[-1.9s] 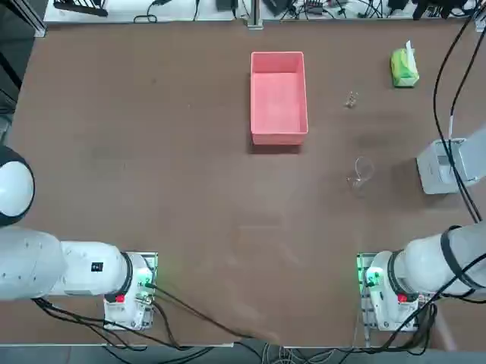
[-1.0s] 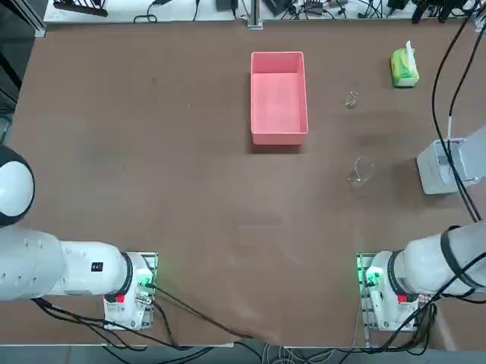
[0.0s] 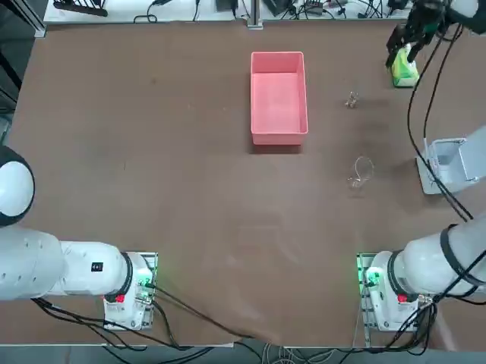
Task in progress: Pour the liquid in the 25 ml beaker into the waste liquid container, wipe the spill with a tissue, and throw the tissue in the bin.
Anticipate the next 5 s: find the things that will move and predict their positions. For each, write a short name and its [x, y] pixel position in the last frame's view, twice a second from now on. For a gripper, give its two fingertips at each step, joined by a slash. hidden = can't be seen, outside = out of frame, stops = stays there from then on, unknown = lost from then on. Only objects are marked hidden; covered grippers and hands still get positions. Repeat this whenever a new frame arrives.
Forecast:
right gripper: [388, 66]/[410, 61] [384, 81]/[402, 72] [383, 87]/[393, 76] [385, 90]/[392, 73] [380, 99]/[384, 81] [374, 106]/[376, 87] [371, 108]/[371, 90] [369, 112]/[368, 93] [367, 108]/[365, 89] [364, 108]/[362, 89] [362, 108]/[360, 89]

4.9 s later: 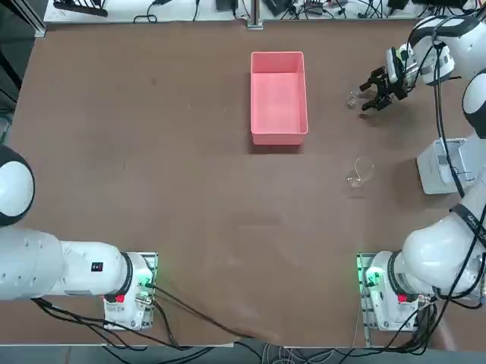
small glass beaker: [352, 99] [352, 99] [352, 99] [352, 99] [352, 99] [352, 99] [352, 99] [352, 99] [352, 96] [352, 89] [350, 77]
right gripper: [363, 108]/[361, 89] [359, 108]/[357, 89] [355, 108]/[353, 89] [354, 108]/[352, 89] [354, 108]/[351, 89] [352, 110]/[349, 91] [349, 111]/[347, 94] [348, 109]/[346, 95] [348, 106]/[346, 92] [348, 98]/[346, 84] [347, 86]/[345, 72]

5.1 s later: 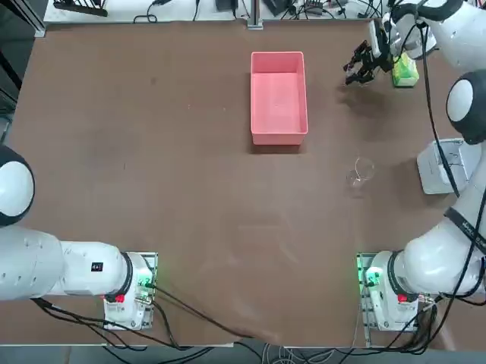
small glass beaker: [349, 74] [342, 68] [334, 64] [324, 62] [315, 61] [308, 63] [303, 66] [307, 67] [312, 67] stops
right gripper: [347, 83]/[345, 68] [339, 79]/[338, 64] [332, 76]/[330, 61] [322, 73]/[320, 58] [312, 73]/[311, 57] [305, 75]/[305, 60] [300, 78]/[301, 63] [305, 80]/[306, 64] [311, 80]/[312, 64] stops

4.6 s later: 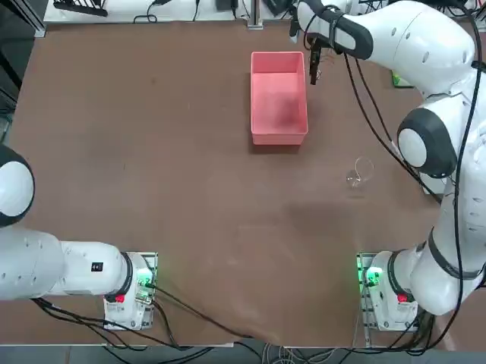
right gripper: [313, 84]/[314, 68] [313, 81]/[314, 65] [314, 77]/[314, 62] [310, 79]/[310, 63] [306, 82]/[305, 66] [307, 83]/[305, 67] [305, 86]/[303, 70] [305, 86]/[302, 71] [304, 90]/[301, 75] [301, 96]/[298, 80] [298, 100]/[296, 85]

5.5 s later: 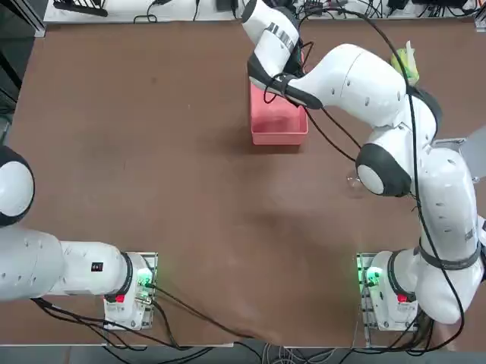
right gripper: [296, 105]/[294, 89] [295, 108]/[292, 93] [293, 111]/[291, 96] [293, 114]/[290, 99] [292, 115]/[290, 100] [292, 116]/[290, 101] [292, 117]/[289, 102] [293, 114]/[290, 99] [298, 99]/[296, 84] [307, 86]/[306, 71] [316, 74]/[316, 59]

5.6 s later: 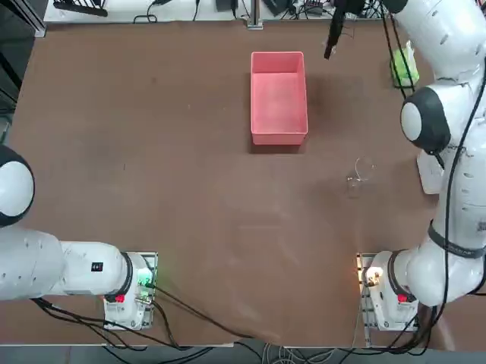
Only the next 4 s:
small glass beaker: [330, 48] [339, 57] [348, 67] [356, 77] [356, 83] [357, 89] [357, 94] [353, 98] [351, 97]
right gripper: [327, 59]/[329, 45] [336, 69]/[336, 54] [345, 78]/[343, 64] [354, 87]/[350, 74] [354, 93]/[351, 79] [354, 99]/[351, 84] [355, 105]/[351, 90] [352, 107]/[348, 93] [349, 106]/[346, 92]

